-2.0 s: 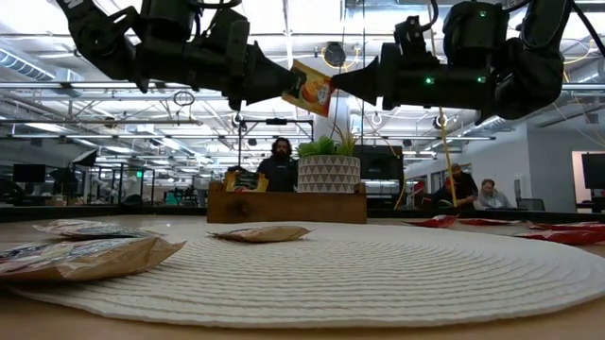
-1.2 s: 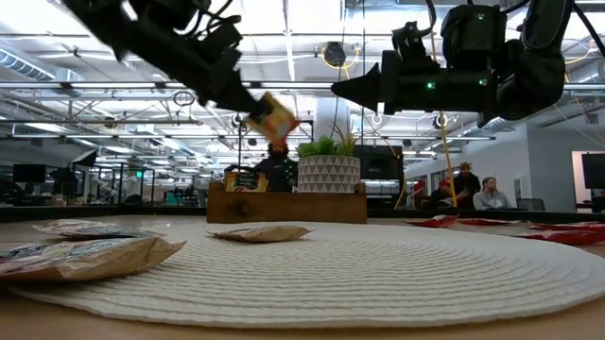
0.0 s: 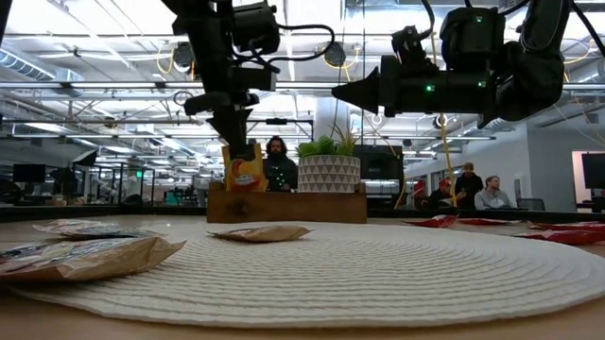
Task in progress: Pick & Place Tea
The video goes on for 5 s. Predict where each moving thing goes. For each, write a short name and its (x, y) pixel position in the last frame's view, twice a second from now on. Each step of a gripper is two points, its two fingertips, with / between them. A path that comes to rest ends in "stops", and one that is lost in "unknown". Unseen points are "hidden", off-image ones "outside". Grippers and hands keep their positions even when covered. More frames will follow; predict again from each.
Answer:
yellow tea packet: (244, 170) (243, 173) (243, 191) (244, 192) (243, 192) (243, 193) (243, 194) (243, 195) hidden hidden hidden
robot's left gripper: (243, 156)/(243, 156) (244, 160)/(244, 160) (244, 183)/(244, 184) (246, 178)/(245, 180) (248, 161)/(246, 168) (248, 154)/(247, 154) (240, 191)/(240, 191) (239, 211)/(239, 211) (247, 203)/(247, 204) stops

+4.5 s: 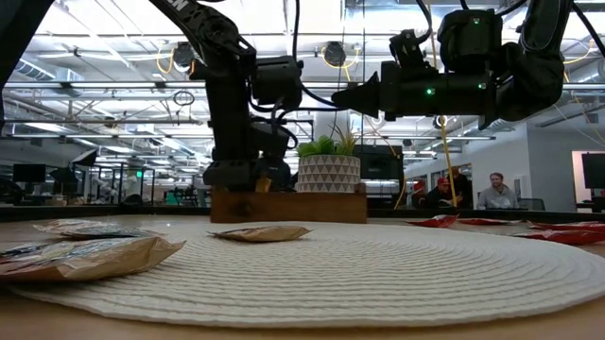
red tea packet: (433, 222) (433, 222) (433, 222) (433, 222) (433, 222) (433, 222) (430, 220) (428, 219) (425, 217) (388, 136) (338, 110)
robot's left gripper: (244, 204)/(244, 205) (246, 206)/(245, 207) (256, 178)/(255, 180) (263, 159)/(263, 161) (272, 72)/(272, 71) (233, 59)/(233, 57) (234, 61)/(233, 59) (233, 61)/(233, 59) (233, 61)/(233, 59) (233, 61)/(233, 59) (236, 52)/(236, 50)
robot's right gripper: (332, 99)/(332, 99) (332, 99)/(332, 99) (332, 99)/(332, 99) (331, 99)/(331, 99) (359, 108)/(359, 108) (435, 176)/(430, 171) (448, 222)/(434, 212) (448, 232)/(440, 227) (443, 223)/(443, 223) (394, 145)/(394, 145) (342, 125)/(342, 125)

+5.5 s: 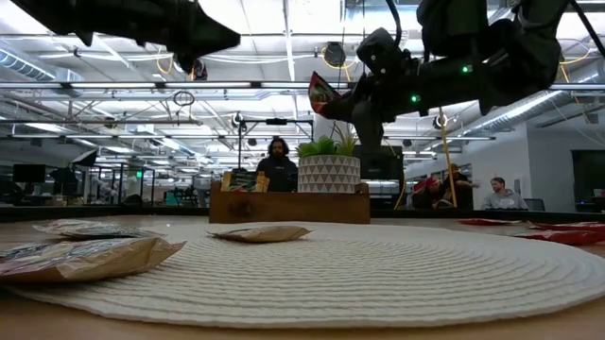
red tea packet: (324, 95) (322, 100) (322, 100) (322, 100) (320, 102) (315, 111) (301, 134) (289, 150) (290, 163) (295, 176) (294, 184)
robot's left gripper: (243, 41)/(243, 39) (297, 80)/(302, 72) (311, 81)/(321, 68) (312, 89)/(321, 77) (317, 95)/(325, 85) (317, 92)/(317, 92) (308, 112)/(308, 112) (290, 124)/(290, 124) (295, 134)/(295, 134) (300, 155)/(300, 155) (299, 162)/(299, 162)
robot's right gripper: (324, 111)/(324, 111) (322, 116)/(322, 116) (322, 116)/(322, 116) (322, 113)/(322, 113) (319, 110)/(319, 110) (319, 124)/(321, 122) (320, 134)/(322, 131) (319, 128)/(322, 126) (317, 130)/(319, 129) (317, 132)/(319, 132) (318, 135)/(320, 135)

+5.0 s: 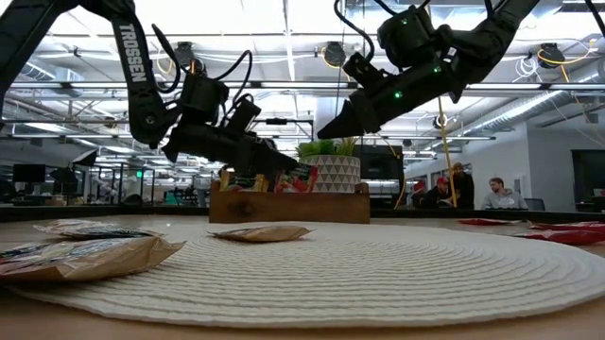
red tea packet: (294, 184) (292, 189) (288, 196) (287, 199) (286, 200) (286, 200) (286, 200) hidden (286, 195) stops
robot's left gripper: (298, 163)/(298, 163) (296, 166)/(297, 166) (301, 157)/(302, 158) (305, 120)/(308, 121) (298, 165)/(298, 165) (298, 198)/(298, 198) (290, 212)/(290, 212) (292, 209)/(292, 209) (296, 210)/(296, 210) (309, 180)/(309, 180) (300, 122)/(300, 122)
robot's right gripper: (318, 136)/(320, 135) (320, 139)/(321, 139) (320, 140)/(322, 140) (323, 146)/(325, 145) (338, 131)/(339, 131) (344, 139)/(345, 138) (344, 138)/(344, 137) (344, 138)/(344, 137) (344, 138)/(344, 137) (345, 138)/(346, 138) (387, 124)/(387, 125)

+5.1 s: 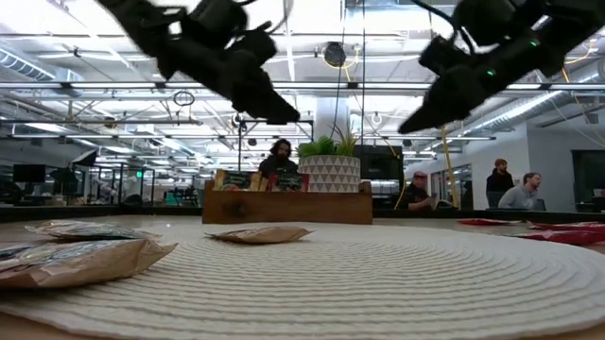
red tea packet: (487, 222) (487, 222) (487, 222) (489, 222) (491, 223) (493, 223) (494, 223) (489, 217) (442, 179) (379, 128) (367, 118)
robot's left gripper: (298, 116)/(298, 116) (285, 95)/(285, 95) (284, 101)/(283, 100) (284, 102)/(283, 101) (283, 102)/(283, 101) (283, 103)/(283, 101) (283, 103)/(283, 101) (283, 103)/(283, 101) (283, 102)/(283, 101) (290, 66)/(290, 63) (329, 80)/(331, 69)
robot's right gripper: (397, 130)/(397, 131) (457, 190)/(468, 188) (455, 209)/(464, 210) (471, 212)/(471, 212) (524, 218)/(524, 218) (462, 199)/(469, 199) (493, 237)/(508, 232) (523, 239)/(525, 239) (433, 183)/(433, 182) (379, 132)/(379, 131) (362, 137)/(362, 136)

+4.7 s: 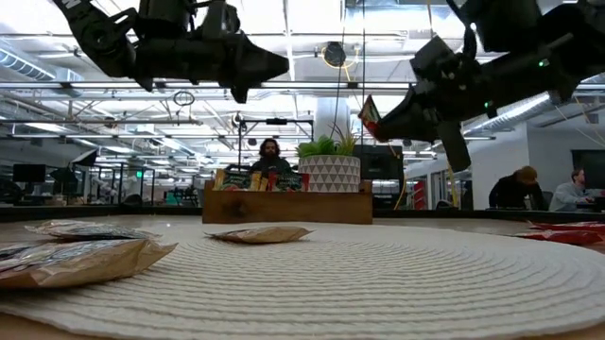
red tea packet: (372, 119) (363, 118) (354, 117) (353, 119) (352, 121) (338, 114) (305, 118) (287, 144) (287, 157) (288, 171) (288, 178)
robot's left gripper: (292, 66)/(292, 63) (349, 85)/(354, 69) (356, 107)/(364, 92) (349, 114)/(358, 100) (352, 113)/(359, 101) (349, 79)/(349, 79) (303, 107)/(302, 107) (286, 129)/(286, 129) (290, 150)/(290, 150) (289, 159)/(289, 160) (289, 161)/(289, 162)
robot's right gripper: (373, 132)/(373, 131) (361, 143)/(361, 143) (355, 129)/(355, 129) (355, 130)/(355, 129) (355, 130)/(355, 129) (357, 134)/(357, 130) (376, 128)/(377, 123) (378, 117)/(379, 114) stops

